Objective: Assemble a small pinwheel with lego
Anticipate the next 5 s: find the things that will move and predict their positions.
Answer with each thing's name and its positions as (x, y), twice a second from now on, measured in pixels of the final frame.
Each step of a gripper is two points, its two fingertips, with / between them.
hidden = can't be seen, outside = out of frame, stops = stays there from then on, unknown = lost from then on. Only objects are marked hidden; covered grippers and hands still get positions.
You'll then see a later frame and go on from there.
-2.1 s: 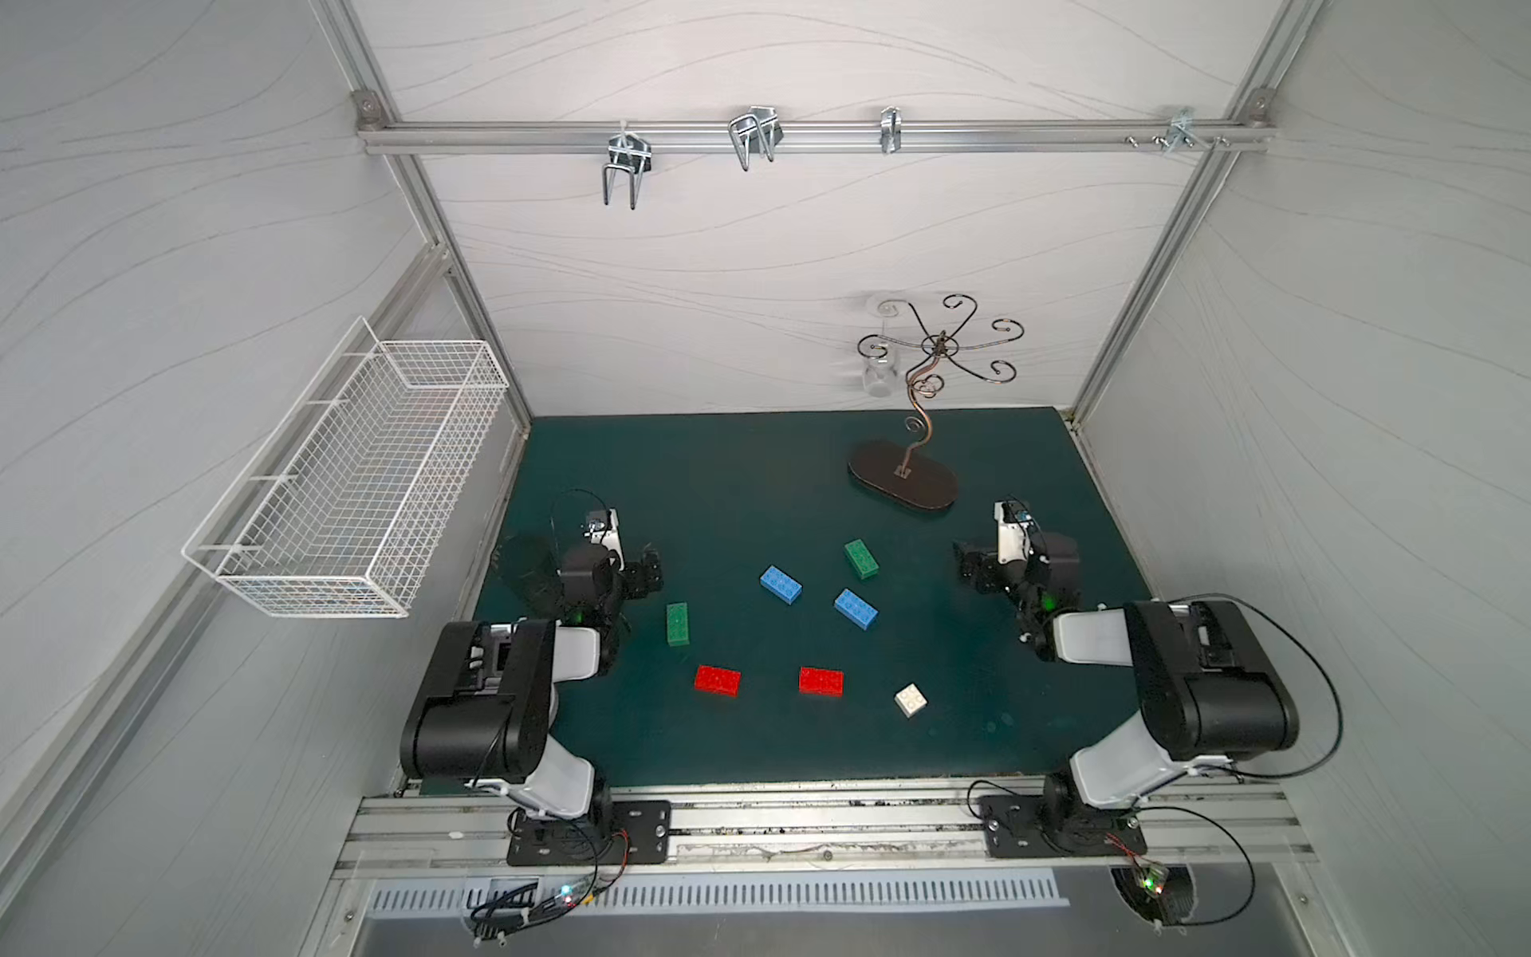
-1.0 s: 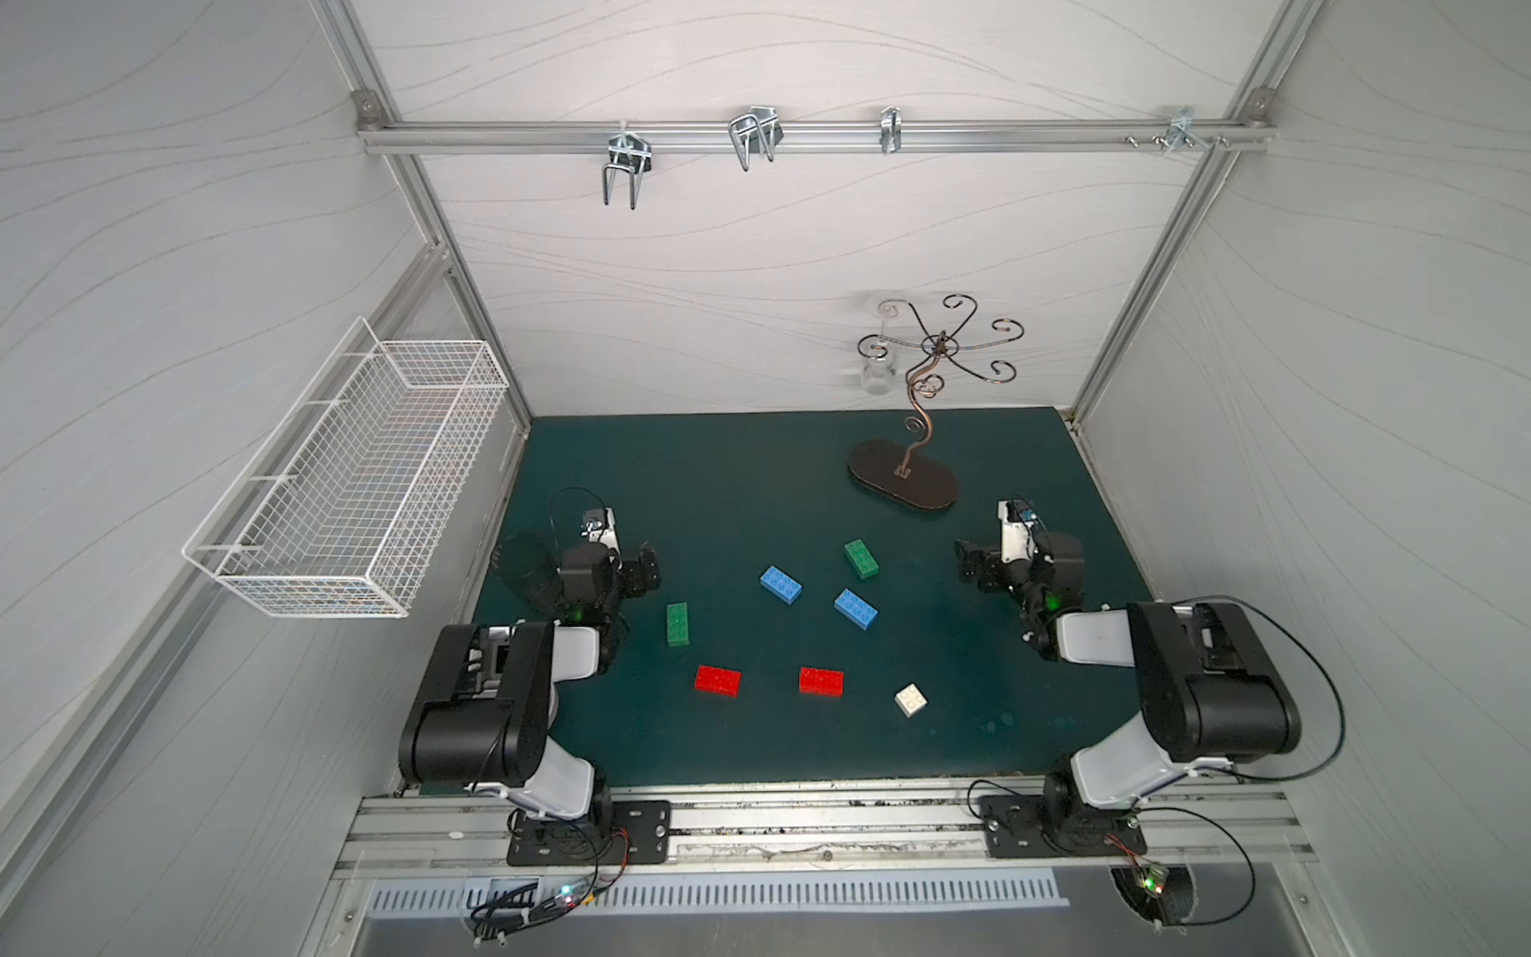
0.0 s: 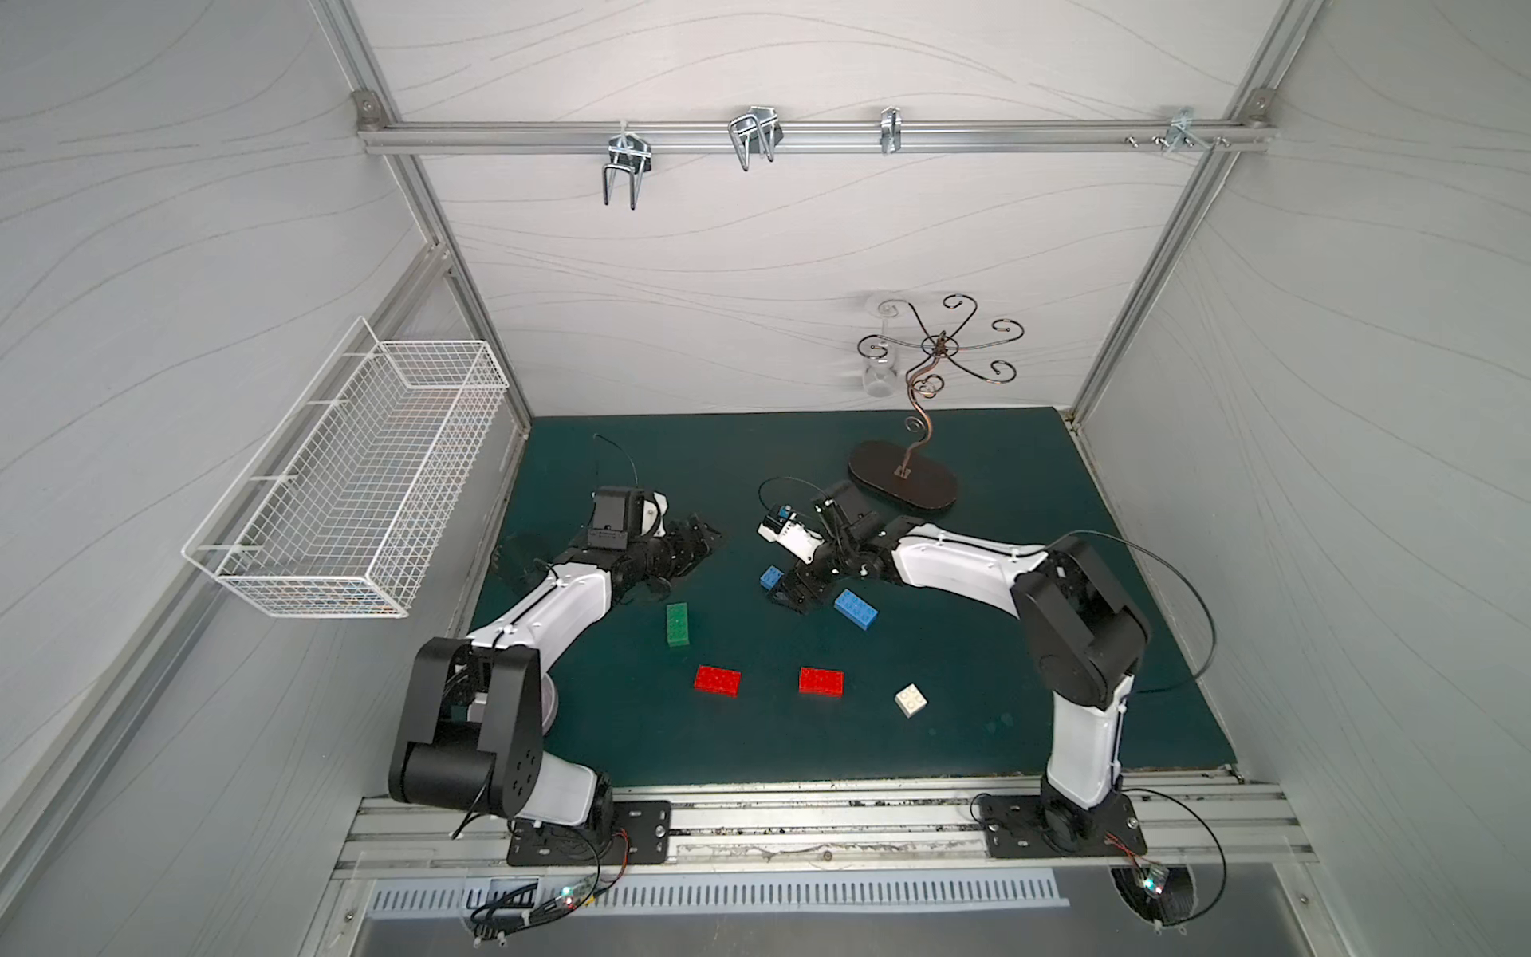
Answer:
blue lego brick: (856, 608) (856, 608) (856, 608) (856, 608) (856, 608) (856, 608) (855, 608) (852, 608) (820, 610) (806, 608) (805, 609)
robot's left gripper: (693, 564)/(725, 538) (691, 568)/(723, 542) (689, 569)/(722, 543) (676, 580)/(705, 550) (677, 580)/(707, 550) (719, 590)/(750, 560) (734, 597)/(764, 567) (735, 597)/(765, 567) (717, 592)/(743, 559) stops
robot's right gripper: (771, 594)/(794, 557) (767, 589)/(784, 558) (772, 589)/(779, 571) (766, 608)/(768, 592) (763, 609)/(769, 581) (831, 579)/(845, 554) (845, 608)/(861, 584) (846, 612)/(853, 598) (807, 609)/(810, 593) (802, 615)/(803, 599) (800, 614)/(807, 585)

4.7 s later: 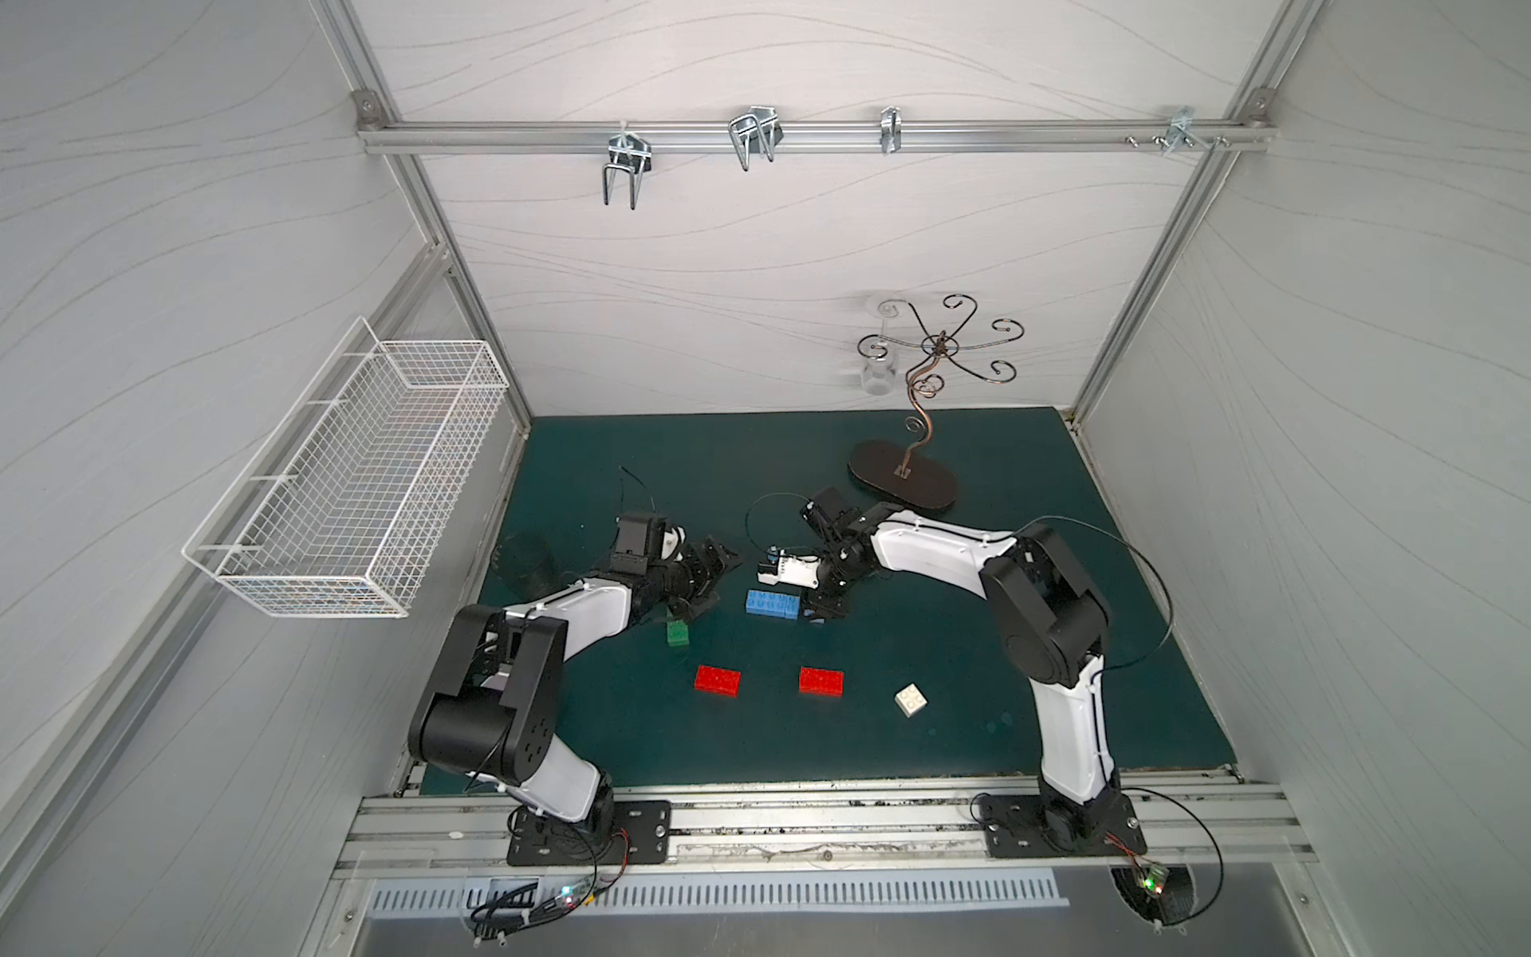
green lego brick: hidden hidden (861, 557) (861, 557) (860, 556) (856, 557) (799, 575) (785, 582) stops
robot's right gripper: (801, 618)/(803, 598) (818, 559)/(832, 535) (846, 557)/(867, 541) (851, 561)/(868, 548) (856, 558)/(870, 548) (854, 555)/(866, 546) (795, 581)/(802, 569) (783, 588)/(787, 575) stops

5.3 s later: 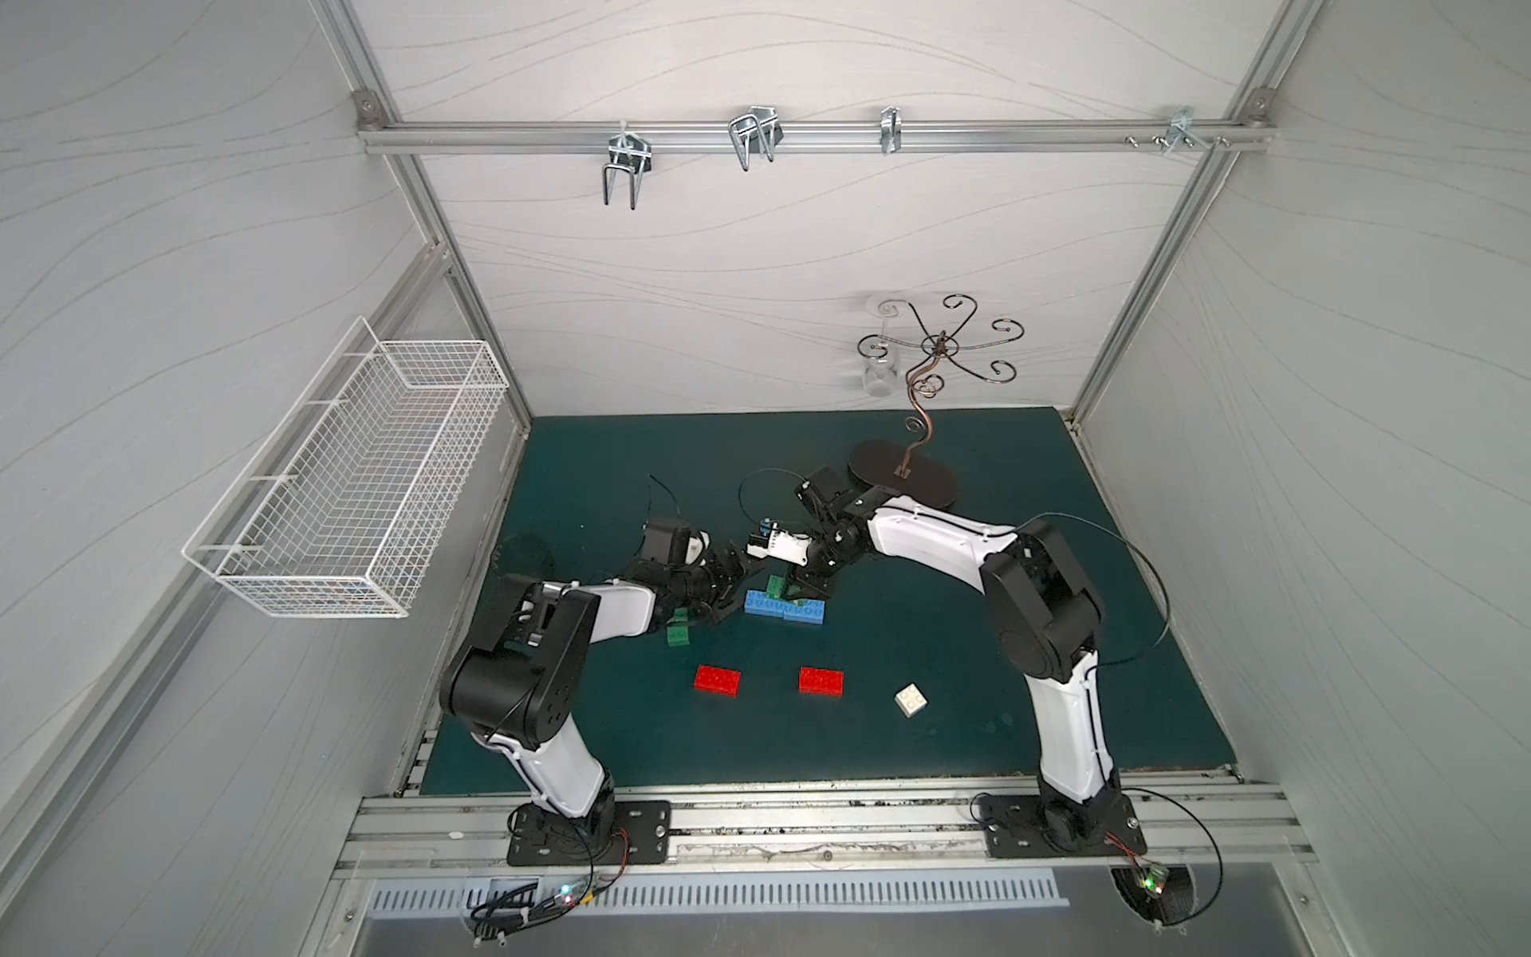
robot's left gripper: (743, 598)/(768, 566) (743, 598)/(768, 567) (743, 598)/(768, 568) (720, 598)/(743, 566) (722, 598)/(744, 565) (733, 595)/(752, 564) (713, 594)/(744, 561) (651, 638)/(698, 614) (645, 615)/(682, 601) (658, 614)/(684, 606) (661, 617)/(684, 611)
robot's right gripper: (785, 595)/(788, 580) (784, 595)/(788, 581) (787, 598)/(790, 583) (785, 600)/(787, 584) (793, 601)/(793, 585) (791, 604)/(792, 589) (797, 608)/(802, 581) (806, 593)/(819, 564) (819, 625)/(833, 598) stops

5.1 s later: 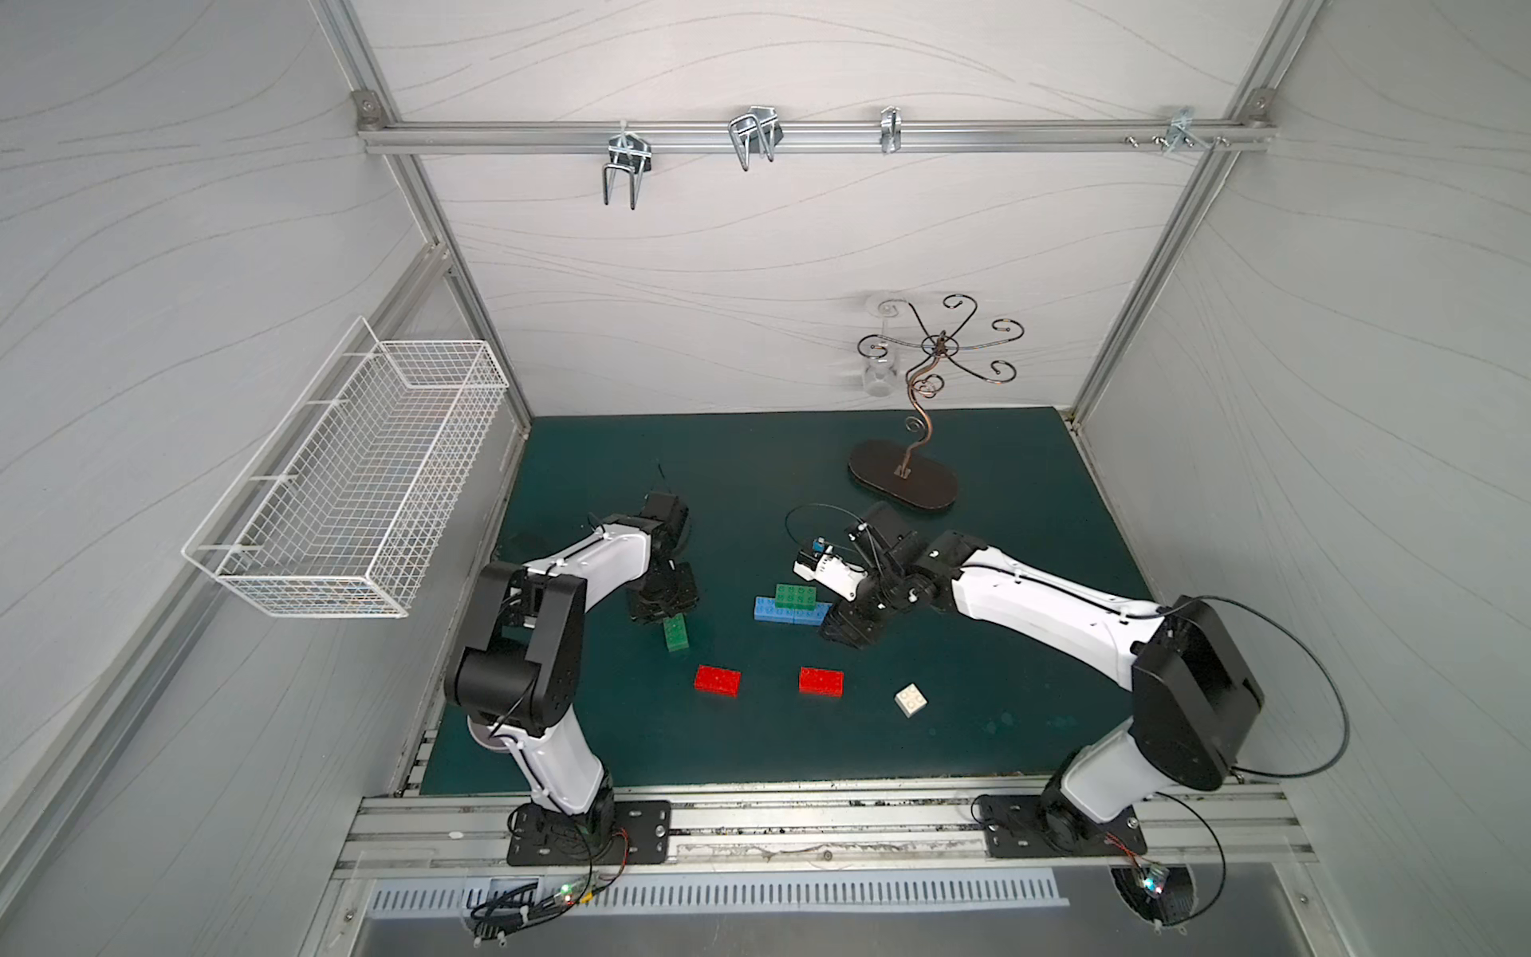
green lego brick: (675, 632) (685, 626) (725, 595) (745, 591) (751, 587) (736, 586) (712, 601) stops
robot's left gripper: (662, 617)/(686, 611) (678, 616)/(695, 611) (716, 580)/(732, 574) (736, 579)/(752, 573) (743, 575)/(759, 569) (736, 574)/(752, 568) (702, 594)/(719, 587) stops
robot's right gripper: (822, 632)/(836, 606) (823, 667)/(837, 648) (813, 641)/(828, 630) (809, 636)/(826, 625) (817, 631)/(833, 619) (798, 633)/(807, 604) stops

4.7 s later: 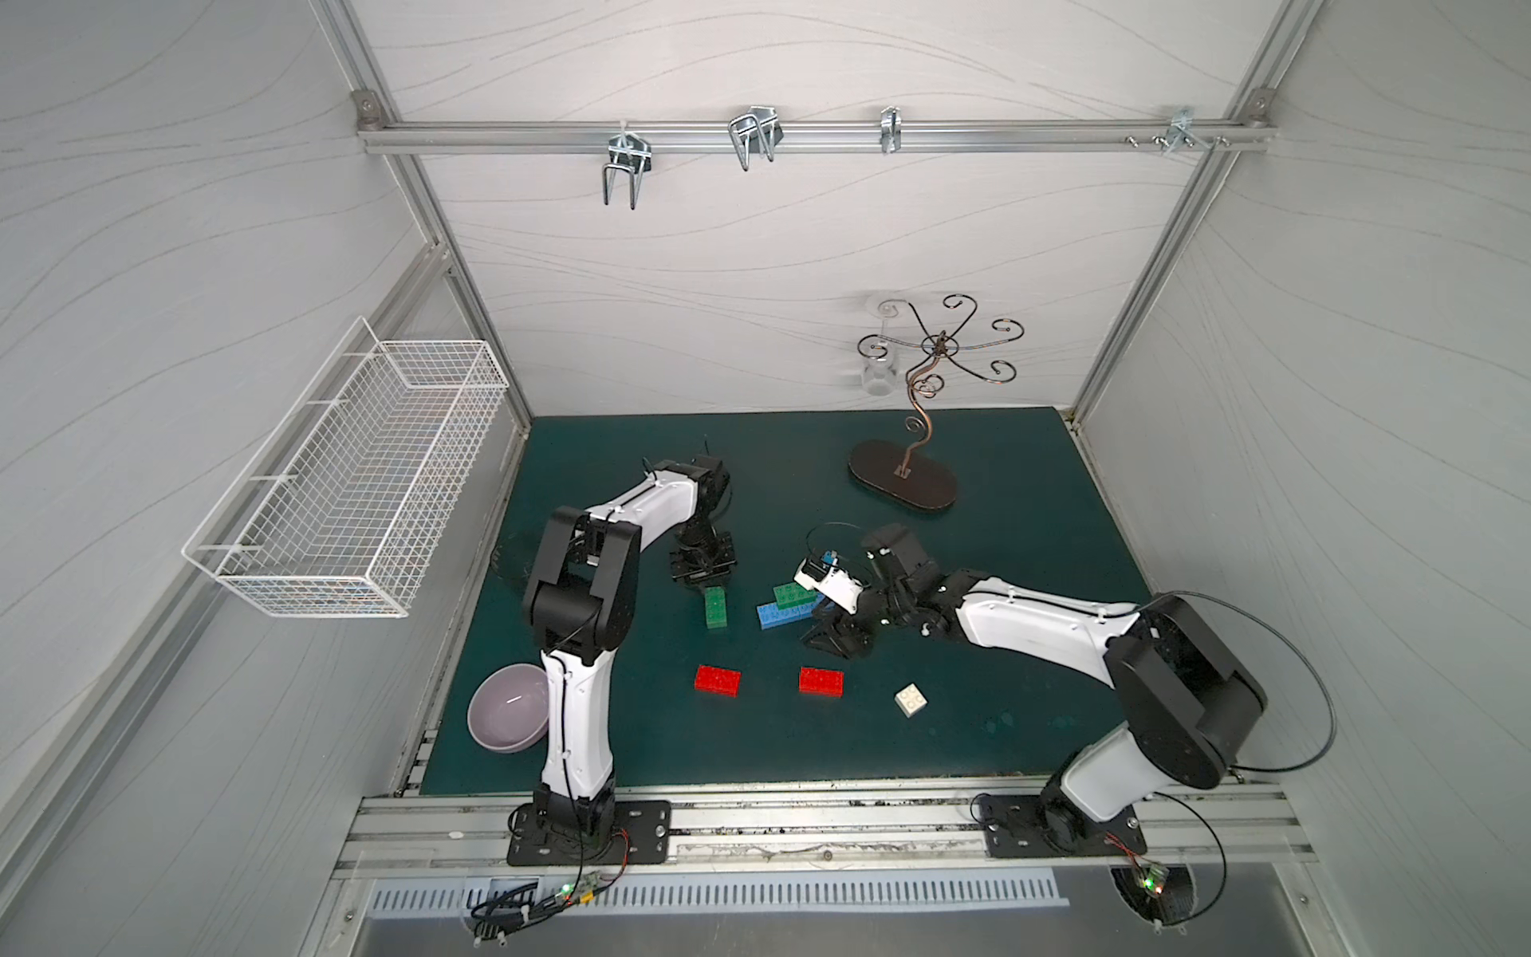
green lego brick: (715, 608) (722, 593) (761, 589) stops
robot's left gripper: (709, 593)/(725, 590) (715, 577)/(731, 572) (748, 573)/(763, 566) (748, 573)/(763, 566) (751, 576)/(766, 569) stops
robot's right gripper: (803, 639)/(813, 612) (804, 639)/(812, 610) (787, 622)/(791, 591) (772, 627)/(773, 598) (765, 627)/(765, 599) (764, 632)/(763, 607) (769, 623)/(770, 599) stops

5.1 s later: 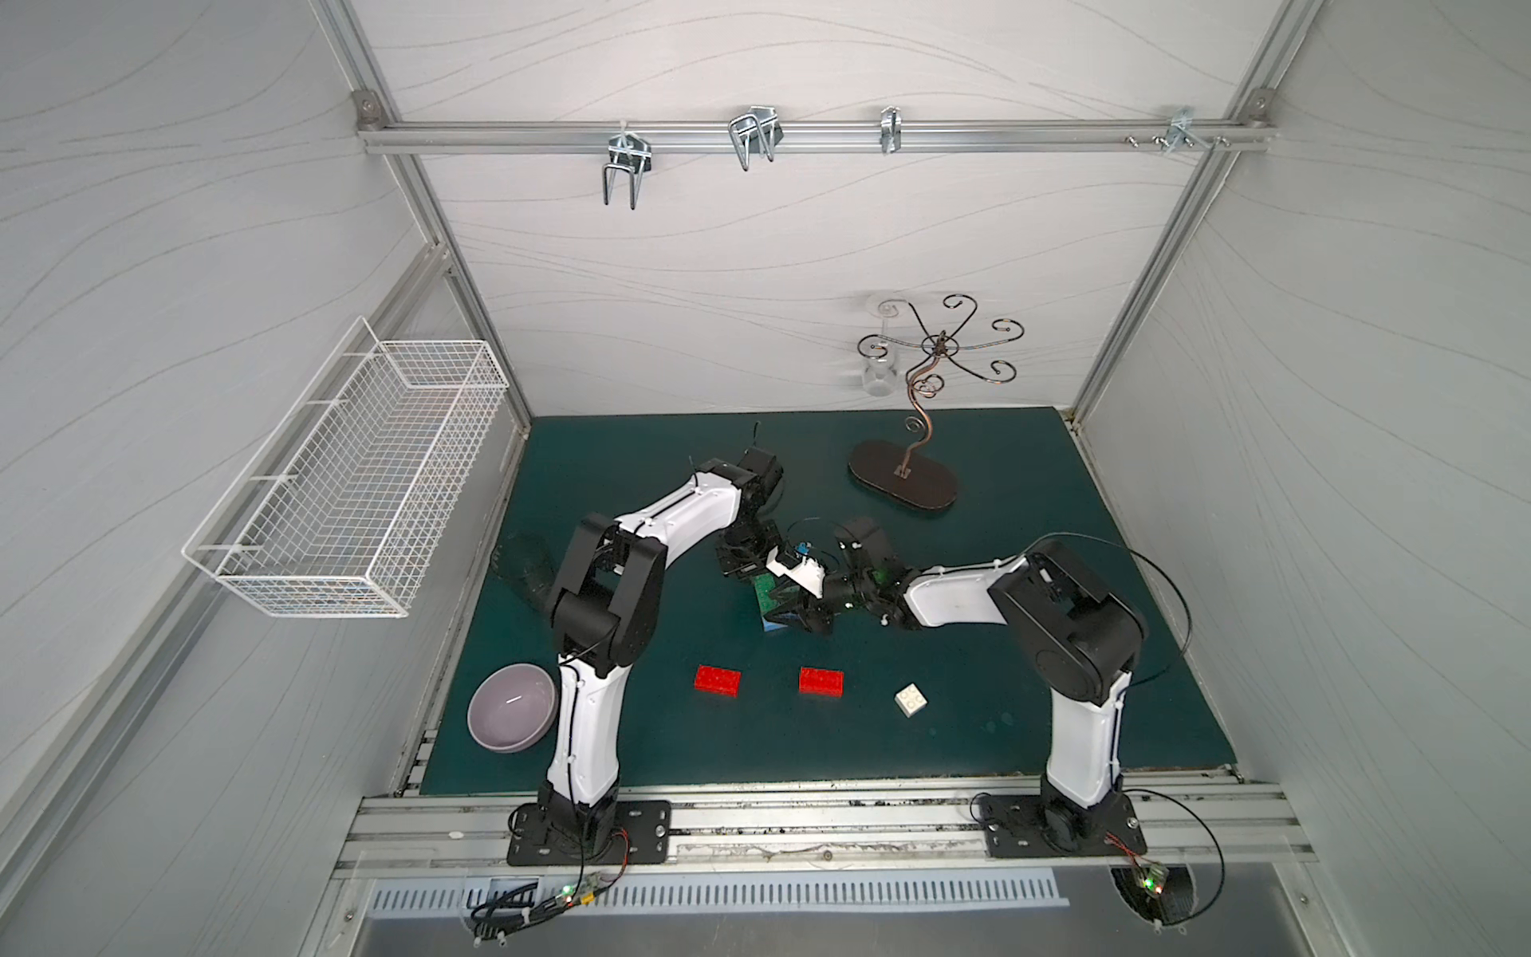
robot's left gripper: (757, 580)/(773, 574) (757, 579)/(773, 573) (759, 578)/(775, 574) (761, 579)/(777, 575) (728, 549)/(779, 528) (674, 640)/(731, 614) (688, 709)/(741, 681) (718, 595)/(757, 624) (704, 660)/(706, 714) (705, 650)/(704, 695) (705, 670)/(702, 703)
robot's right gripper: (769, 616)/(774, 597) (768, 618)/(772, 600) (770, 613)/(773, 601) (770, 616)/(774, 604) (770, 625)/(779, 600) (787, 612)/(801, 585) (813, 614)/(826, 586) (823, 630)/(836, 601) (816, 603)/(826, 576) stops

